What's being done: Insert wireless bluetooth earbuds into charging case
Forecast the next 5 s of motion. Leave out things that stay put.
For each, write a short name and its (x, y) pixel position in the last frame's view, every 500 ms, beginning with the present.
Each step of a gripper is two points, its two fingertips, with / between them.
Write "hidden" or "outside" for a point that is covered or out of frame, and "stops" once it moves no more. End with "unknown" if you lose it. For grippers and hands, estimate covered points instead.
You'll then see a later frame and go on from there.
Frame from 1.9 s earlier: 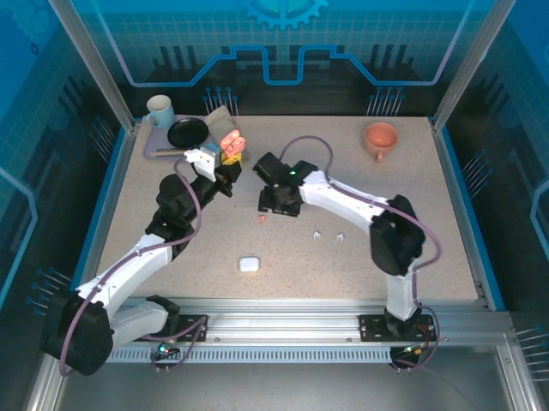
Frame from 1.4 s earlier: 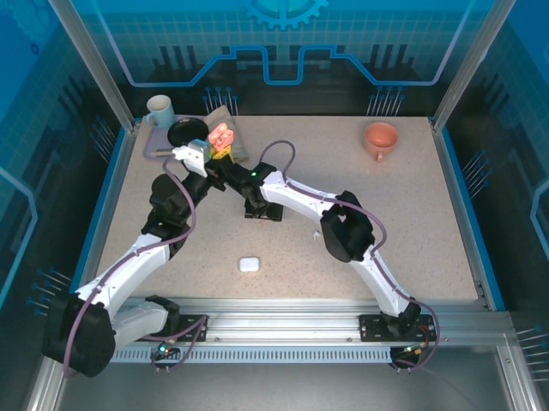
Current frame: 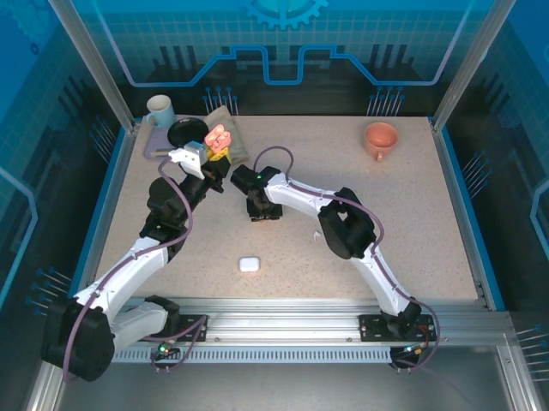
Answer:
robot's right gripper: (264, 214)/(274, 214) (265, 215)/(278, 216) (266, 216)/(279, 217) (270, 219)/(284, 220) (264, 207)/(279, 209) (269, 215)/(283, 215) (269, 215)/(281, 215) (270, 216)/(280, 216) (270, 216)/(279, 216) (272, 217)/(279, 217) (285, 216)/(292, 216)

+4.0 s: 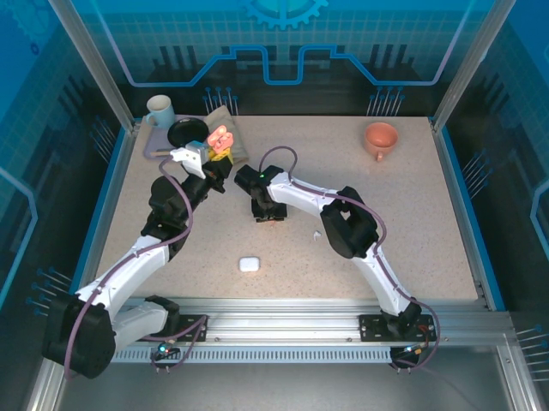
pink charging case: (220, 140) (223, 140) (226, 140) (228, 140) (256, 151) (280, 158) (287, 152) stops
pink earbud: (272, 221) hidden hidden hidden hidden hidden hidden (293, 145) stops
robot's left gripper: (222, 147)/(228, 149) (223, 147)/(229, 149) (224, 146)/(229, 148) (230, 148)/(235, 150) (257, 159)/(261, 162) (280, 166)/(284, 170) (289, 158)/(292, 162) stops
robot's right gripper: (270, 216)/(279, 216) (272, 217)/(279, 217) (285, 217)/(292, 217) (303, 181)/(311, 182) (319, 137)/(328, 139) (313, 126)/(322, 126) (304, 127)/(313, 125) (300, 132)/(309, 129) stops

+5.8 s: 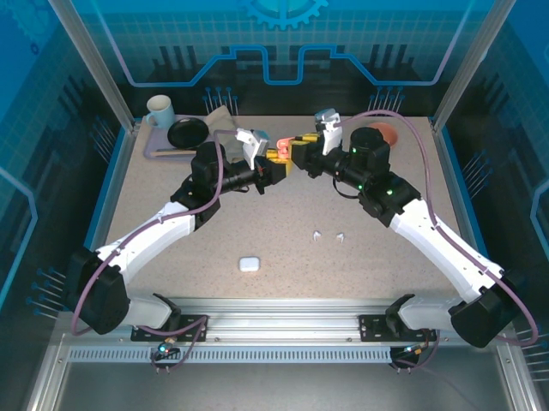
pink charging case: (287, 150) (287, 149) (287, 148) (287, 147) (288, 145) (289, 146) (290, 150) (293, 155) (295, 161) (297, 166) (299, 172)
robot's left gripper: (289, 157)/(292, 161) (289, 156)/(292, 160) (289, 156)/(292, 160) (289, 154)/(292, 158) (290, 154)/(293, 158) (290, 152)/(293, 156) (289, 156)/(293, 160) (291, 163)/(294, 167) (293, 166)/(296, 170) (292, 163)/(295, 167) (295, 176)/(298, 176)
robot's right gripper: (294, 140)/(301, 137) (296, 138)/(303, 136) (301, 135)/(308, 133) (298, 138)/(305, 135) (295, 140)/(306, 135) (297, 134)/(315, 130) (311, 107)/(330, 109) (296, 128)/(311, 131) (294, 142)/(306, 143) (304, 147)/(318, 148) (333, 183)/(347, 188)

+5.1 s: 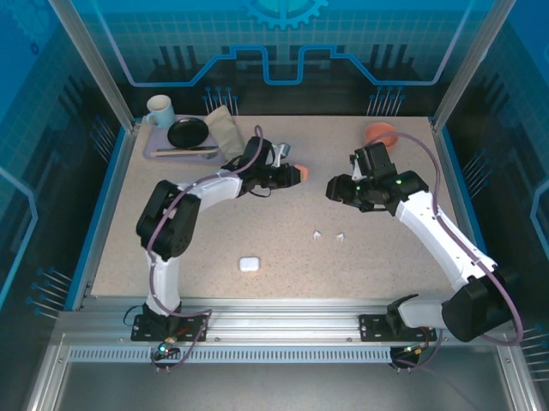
pink charging case: (299, 173) (294, 180) (291, 184) (291, 184) (291, 184) (291, 184) (291, 184) (291, 184) (291, 184) hidden hidden
white charging case: (249, 264) (249, 264) (249, 264) (249, 264) (249, 264) (250, 264) (250, 265) (250, 265) (253, 257) (272, 217) (288, 186)
robot's left gripper: (298, 179)/(302, 179) (293, 190)/(299, 187) (268, 186)/(291, 176) (215, 167)/(240, 154) (165, 191)/(181, 165) (167, 196)/(181, 169) (171, 195)/(185, 169) (173, 195)/(187, 169) (176, 194)/(191, 169) (208, 198)/(223, 179) (258, 205)/(273, 198)
robot's right gripper: (335, 190)/(349, 195) (329, 195)/(345, 201) (314, 204)/(335, 209) (267, 236)/(294, 235) (242, 249)/(267, 248) (243, 257)/(267, 258) (243, 258)/(262, 258) (242, 262)/(263, 259) (245, 260)/(263, 258) (270, 201)/(286, 208) (288, 174)/(300, 187)

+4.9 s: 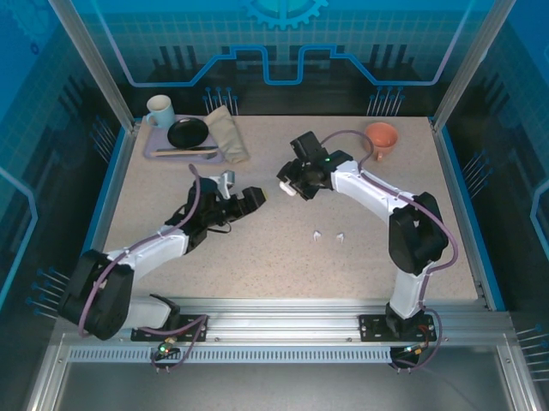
white charging case: (289, 187) (286, 185) (284, 184) (284, 184) (282, 178) (277, 167) stops
robot's left gripper: (250, 204)/(266, 195) (272, 192)/(283, 188) (278, 185)/(286, 182) (281, 185)/(287, 182) (284, 184)/(287, 182) (276, 167)/(278, 166) stops
robot's right gripper: (288, 177)/(300, 188) (285, 174)/(294, 188) (283, 172)/(292, 186) (283, 172)/(291, 187) (288, 165)/(298, 185) (303, 149)/(315, 157) (284, 160)/(294, 163) (302, 165)/(309, 169) (296, 166)/(303, 168) (288, 167)/(293, 169) (286, 165)/(289, 166)

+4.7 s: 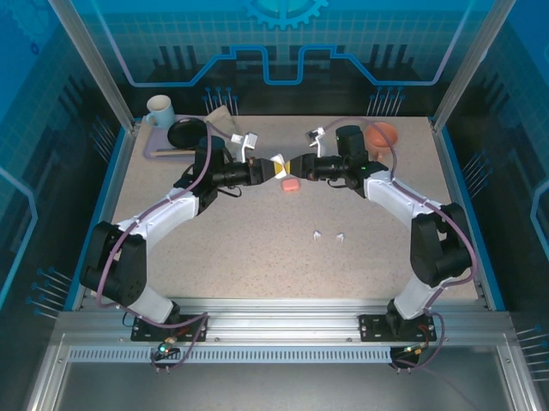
white charging case: (277, 166) (277, 165) (278, 164) (282, 160) (293, 162) (286, 170) (279, 178) (276, 181) (275, 182) (275, 179) (277, 164)
robot's left gripper: (278, 168)/(281, 168) (279, 168)/(281, 167) (279, 166)/(281, 165) (274, 165)/(286, 163) (264, 154)/(279, 156) (264, 183)/(275, 183) (269, 185)/(276, 184) (271, 187)/(275, 186) (273, 186)/(275, 185) (271, 186)/(273, 186) (277, 161)/(280, 163)
robot's right gripper: (287, 166)/(291, 167) (285, 165)/(288, 166) (288, 164)/(288, 164) (294, 163)/(294, 163) (305, 160)/(305, 160) (298, 172)/(299, 171) (286, 173)/(286, 173) (286, 175)/(286, 175) (286, 174)/(286, 173) (315, 155)/(328, 151) (332, 196)/(348, 200)

